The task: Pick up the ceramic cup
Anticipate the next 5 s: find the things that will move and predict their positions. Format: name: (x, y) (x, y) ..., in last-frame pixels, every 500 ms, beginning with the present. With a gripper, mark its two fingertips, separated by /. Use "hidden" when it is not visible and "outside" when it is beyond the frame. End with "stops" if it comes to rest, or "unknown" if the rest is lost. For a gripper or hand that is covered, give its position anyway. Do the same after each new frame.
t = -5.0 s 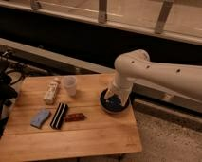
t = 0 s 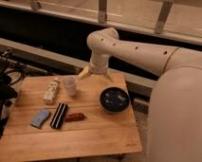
robot's right gripper: (82, 81)/(109, 82) (80, 81)/(107, 81) (76, 79)/(103, 79) (73, 79)/(100, 78) (70, 79)/(97, 77) (68, 79)/(95, 77) (66, 80)/(93, 77) (65, 79)/(92, 77) (64, 81)/(90, 78) (64, 82)/(89, 79) (63, 83)/(88, 80)

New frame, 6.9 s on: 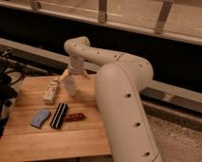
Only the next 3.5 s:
translucent plastic cup: (70, 86) (70, 86) (70, 85) (71, 84) (71, 82) (69, 77) (68, 75) (68, 74)
robot's right gripper: (63, 84)/(87, 81) (66, 82)/(89, 81) (71, 82)/(88, 81) (75, 85)/(82, 84) (77, 80)/(78, 80) (75, 76)/(77, 76) (75, 75)/(76, 75) (75, 73)/(76, 73)

